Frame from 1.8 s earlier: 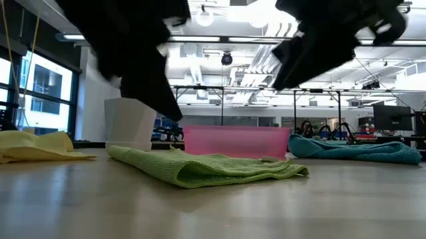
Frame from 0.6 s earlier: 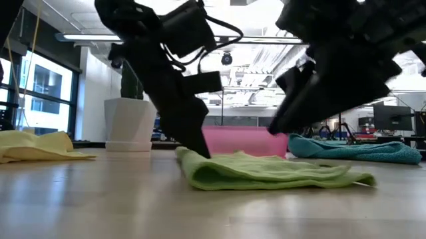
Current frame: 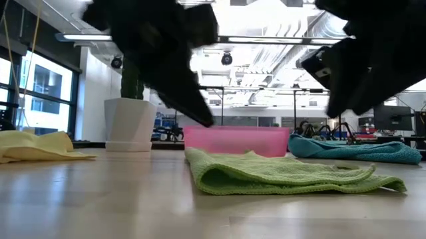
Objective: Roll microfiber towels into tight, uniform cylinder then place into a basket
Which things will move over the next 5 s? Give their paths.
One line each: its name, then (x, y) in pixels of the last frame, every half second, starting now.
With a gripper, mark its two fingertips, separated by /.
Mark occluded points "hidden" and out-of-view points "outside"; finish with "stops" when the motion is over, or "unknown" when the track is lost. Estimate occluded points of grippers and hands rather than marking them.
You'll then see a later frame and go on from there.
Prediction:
robot's left gripper: (212, 115)/(211, 110) (192, 110)/(179, 110) (209, 133)/(181, 154) (227, 143)/(205, 169) (215, 151)/(203, 164) (209, 156)/(208, 158) (214, 142)/(209, 144) (232, 136)/(210, 160) (243, 160)/(223, 185) (240, 163)/(239, 164) (256, 138)/(256, 137)
robot's right gripper: (357, 113)/(335, 115) (377, 145)/(346, 141) (409, 154)/(344, 143) (383, 192)/(329, 171) (364, 185)/(338, 175) (361, 184)/(360, 184) (370, 188)/(370, 188) (383, 191)/(382, 191) (380, 188)/(380, 188) (380, 187)/(380, 187) (364, 148)/(364, 148)

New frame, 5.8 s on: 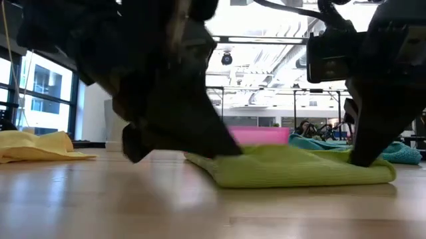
green microfiber towel: (290, 167) (284, 169) (285, 166) (285, 167) (283, 168) (282, 167) (281, 167) (280, 167) (278, 166) (275, 165) (273, 164)
robot's left gripper: (241, 147)/(242, 147) (223, 165)/(223, 165) (222, 166)/(222, 166) (221, 167)/(221, 167) (220, 169)/(221, 168) (235, 123)/(237, 116) (239, 103)/(234, 100) (224, 154)/(218, 166) (218, 164)/(218, 168) (216, 168)/(216, 168) (214, 170)/(214, 170)
robot's right gripper: (356, 166)/(356, 167) (353, 168)/(351, 169) (336, 82)/(323, 92) (320, 152)/(305, 150) (327, 184)/(311, 177) (328, 187)/(313, 180) (324, 187)/(310, 181) (319, 185)/(306, 179) (317, 183)/(304, 177) (317, 124)/(305, 124) (338, 180)/(319, 169)

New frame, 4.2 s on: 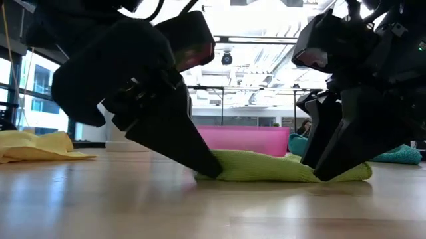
green microfiber towel: (276, 165) (275, 164) (271, 165) (261, 166) (249, 160) (233, 157) (231, 158) stops
robot's left gripper: (218, 166)/(218, 166) (215, 169)/(215, 169) (210, 173)/(210, 174) (205, 178)/(204, 177) (197, 167)/(197, 167) (211, 138)/(212, 137) (182, 165)/(182, 164) (175, 168)/(176, 168) stops
robot's right gripper: (315, 179)/(302, 173) (335, 132)/(316, 129) (330, 180)/(313, 169) (335, 180)/(334, 179) (308, 143)/(308, 143) (289, 166)/(289, 166) (275, 166)/(275, 166) (285, 124)/(274, 129) (308, 126)/(289, 124) (302, 153)/(284, 146) (300, 153)/(280, 144)

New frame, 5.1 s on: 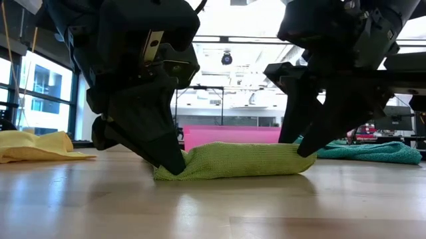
green microfiber towel: (231, 160) (232, 160) (233, 161) (238, 163) (239, 164) (228, 165) (224, 160) (222, 158) (222, 158) (221, 160) (222, 165)
robot's left gripper: (176, 170)/(177, 169) (177, 169)/(178, 169) (177, 169)/(178, 169) (179, 167)/(180, 167) (169, 166)/(170, 165) (173, 163)/(174, 162) (182, 127)/(181, 123) (135, 156)/(130, 153) (184, 69)/(178, 57) (196, 143)/(180, 144) (176, 168)/(165, 175)
robot's right gripper: (297, 152)/(282, 145) (296, 152)/(282, 146) (298, 159)/(283, 154) (286, 176)/(279, 173) (305, 154)/(305, 154) (281, 180)/(281, 180) (284, 189)/(284, 189) (282, 189)/(282, 190) (282, 189)/(282, 190) (280, 188)/(280, 189) (278, 188)/(278, 189)

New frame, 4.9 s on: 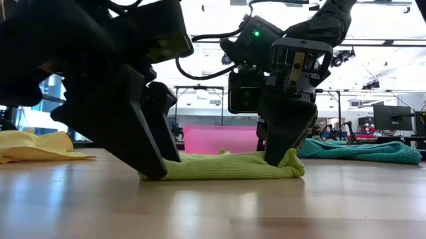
green microfiber towel: (222, 166) (222, 162) (224, 160) (225, 163) (225, 164) (224, 162) (222, 164) (224, 165) (236, 166) (243, 164) (234, 155)
robot's left gripper: (175, 165)/(161, 171) (178, 181)/(175, 186) (179, 183)/(179, 184) (182, 183)/(182, 183) (184, 183)/(184, 183) (184, 183)/(183, 183) (184, 182)/(184, 183) (189, 181)/(189, 181) (192, 179)/(192, 178) (196, 173)/(197, 171) (203, 133)/(205, 129)
robot's right gripper: (278, 188)/(278, 189) (265, 158)/(264, 159) (301, 109)/(274, 116) (296, 158)/(271, 147) (297, 176)/(273, 163) (289, 162)/(268, 149) (291, 174)/(273, 161) (292, 179)/(290, 178) (329, 184)/(329, 184) (326, 148)/(326, 148) (304, 163)/(304, 164)

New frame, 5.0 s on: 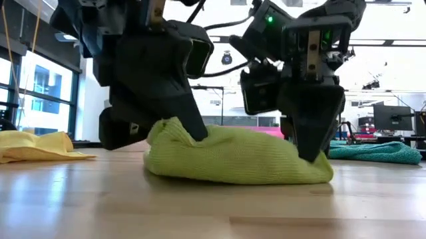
green microfiber towel: (234, 155) (225, 165) (225, 160) (225, 160) (225, 160) (224, 159) (220, 164) (218, 166) (218, 164) stops
robot's left gripper: (203, 133)/(205, 129) (173, 165)/(175, 163) (169, 168)/(171, 166) (169, 168)/(171, 167) (169, 169)/(171, 167) (169, 169)/(171, 167) (169, 169)/(171, 167) (170, 169)/(171, 167) (182, 163)/(185, 160) (179, 122)/(183, 112) (179, 92)/(171, 84)
robot's right gripper: (304, 163)/(304, 164) (291, 173)/(291, 173) (297, 125)/(285, 140) (279, 101)/(256, 105) (262, 145)/(246, 142) (262, 100)/(246, 102) (273, 154)/(257, 149) (273, 194)/(258, 183) (276, 198)/(261, 187) (280, 200)/(265, 190) (280, 200)/(265, 190)

